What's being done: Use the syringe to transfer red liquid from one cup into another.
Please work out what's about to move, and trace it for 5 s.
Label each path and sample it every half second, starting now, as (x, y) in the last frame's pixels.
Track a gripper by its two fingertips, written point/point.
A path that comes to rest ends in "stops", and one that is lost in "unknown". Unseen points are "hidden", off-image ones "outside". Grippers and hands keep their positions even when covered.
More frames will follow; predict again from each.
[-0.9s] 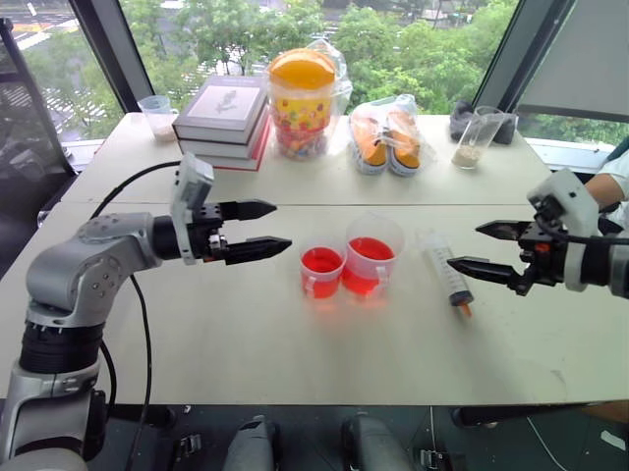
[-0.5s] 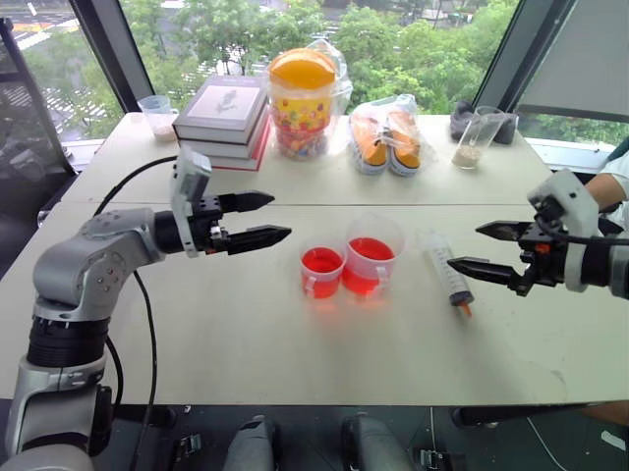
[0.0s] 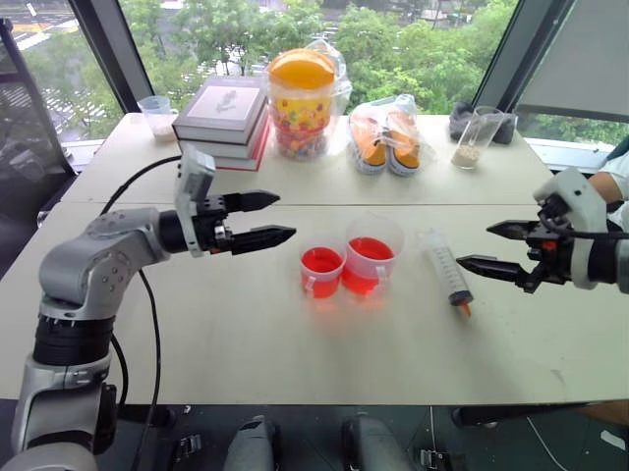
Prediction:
clear syringe with orange tip: (448, 272) (448, 272) (450, 272) (452, 269) (446, 144) (402, 164) (381, 214) (375, 228) (373, 229) (376, 223) (378, 216)
left gripper: (280, 198)/(297, 231) (295, 201)/(311, 233) (297, 204)/(315, 238) (296, 205)/(314, 238) (298, 189)/(313, 223) (323, 177)/(334, 211) (362, 175)/(368, 214) (382, 187)/(390, 227) (388, 194)/(392, 205) (393, 185)/(396, 189) (394, 170)/(397, 175)
right gripper: (486, 230)/(455, 260) (454, 251)/(444, 258) (433, 255)/(424, 264) (431, 255)/(424, 263) (439, 132)/(426, 137) (407, 152)/(383, 161) (390, 203)/(365, 214) (384, 214)/(359, 228) (380, 216)/(354, 226) (384, 210)/(358, 220) (384, 205)/(359, 215)

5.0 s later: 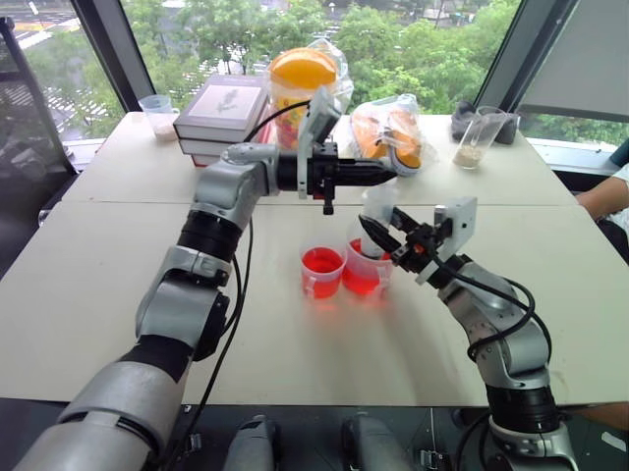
clear syringe with orange tip: (378, 216) (376, 213) (393, 136) (329, 186) (328, 198) (330, 201) (331, 200) (334, 191) (337, 183) (370, 130) (433, 176)
left gripper: (394, 170)/(397, 175) (380, 161)/(385, 180) (309, 158)/(317, 180) (286, 155)/(297, 177) (305, 118)/(314, 138) (333, 133)/(338, 143) (339, 140)/(342, 149) (328, 134)/(333, 152) (317, 128)/(324, 156) (292, 165)/(302, 196) (286, 202)/(297, 232)
right gripper: (384, 205)/(359, 215) (383, 209)/(357, 219) (398, 136)/(368, 147) (336, 184)/(307, 196) (335, 192)/(308, 205) (337, 194)/(309, 207) (338, 192)/(310, 205) (342, 180)/(313, 192) (345, 168)/(316, 180) (378, 113)/(351, 121) (429, 157)/(412, 165)

